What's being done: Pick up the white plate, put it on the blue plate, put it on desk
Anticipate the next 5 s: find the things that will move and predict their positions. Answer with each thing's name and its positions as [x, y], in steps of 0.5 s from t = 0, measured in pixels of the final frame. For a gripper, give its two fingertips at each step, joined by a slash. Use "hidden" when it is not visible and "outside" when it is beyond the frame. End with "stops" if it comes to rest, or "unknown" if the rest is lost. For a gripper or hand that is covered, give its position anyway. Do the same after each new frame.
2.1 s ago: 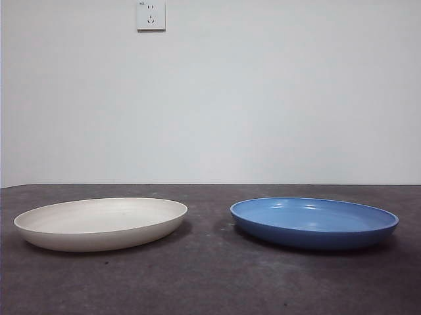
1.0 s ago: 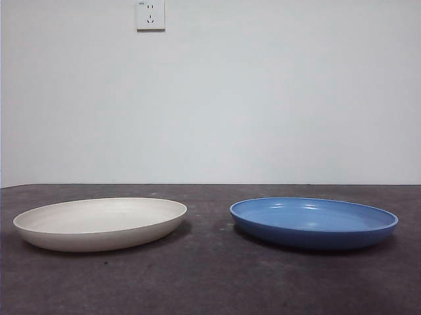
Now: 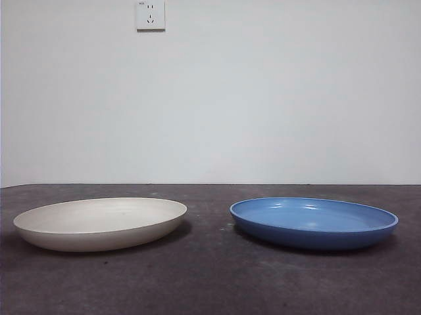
white plate: [100, 224] [100, 224] [100, 224] [100, 224] [100, 224] [100, 224] [100, 224] [104, 224] [113, 214] [135, 153] [204, 110]
left gripper: outside outside [4, 7]/[0, 31] [29, 60]/[0, 83] [54, 122]/[3, 143] [67, 178]/[12, 196] [70, 209]/[22, 221] [60, 218]/[33, 221] [52, 210]/[45, 209] [74, 149]/[67, 148] [139, 109]/[132, 110]

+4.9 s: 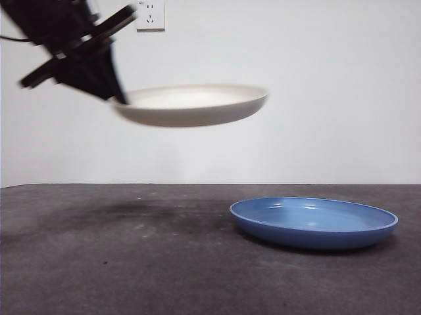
white plate: [190, 105] [258, 131] [305, 184] [312, 209] stops
left gripper: [126, 104]/[119, 104] [191, 129]/[184, 131] [234, 176]/[228, 177] [244, 195]/[233, 196] [257, 171]/[225, 183] [200, 11]/[172, 31] [129, 13]/[100, 48] [112, 8]/[86, 56] stops
right gripper: outside outside outside outside outside outside outside outside outside [400, 94]/[420, 110] [373, 164]/[420, 178]

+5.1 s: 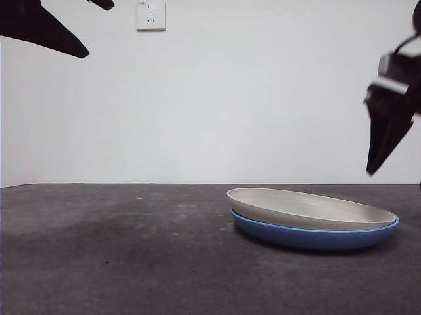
white plate: [312, 213] [312, 213] [312, 213] [312, 213] [310, 211] [293, 189] [254, 163] [219, 171] [208, 190] [205, 206] [205, 208]
blue plate: [315, 224] [315, 224] [315, 225] [315, 225] [314, 223] [299, 200] [258, 174] [223, 183] [212, 201] [208, 217] [207, 219]
right gripper: [369, 174]/[420, 188] [363, 204]/[404, 214] [366, 217]/[391, 220] [373, 221]/[383, 222] [371, 213]/[381, 213] [355, 182]/[364, 183] [317, 161]/[326, 162] [283, 169]/[291, 170] [269, 187]/[281, 189] [260, 203]/[280, 209] [260, 162]/[289, 172]

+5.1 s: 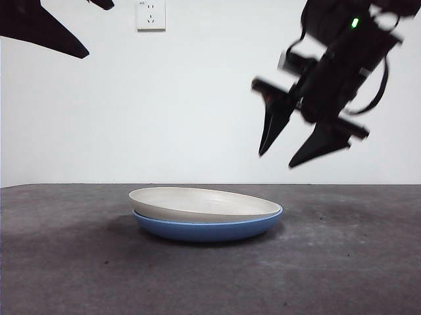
left gripper: [112, 8]/[86, 56] [112, 8]/[86, 56] [112, 8]/[86, 56] [112, 8]/[86, 56] [103, 23]/[93, 43] [101, 29]/[96, 36] [101, 29]/[96, 35] outside outside outside outside
right gripper: [261, 156]/[290, 167] [295, 82]/[327, 98] [348, 13]/[379, 46] [358, 0]/[384, 36] [368, 8]/[380, 26] [372, 14]/[377, 20] stops

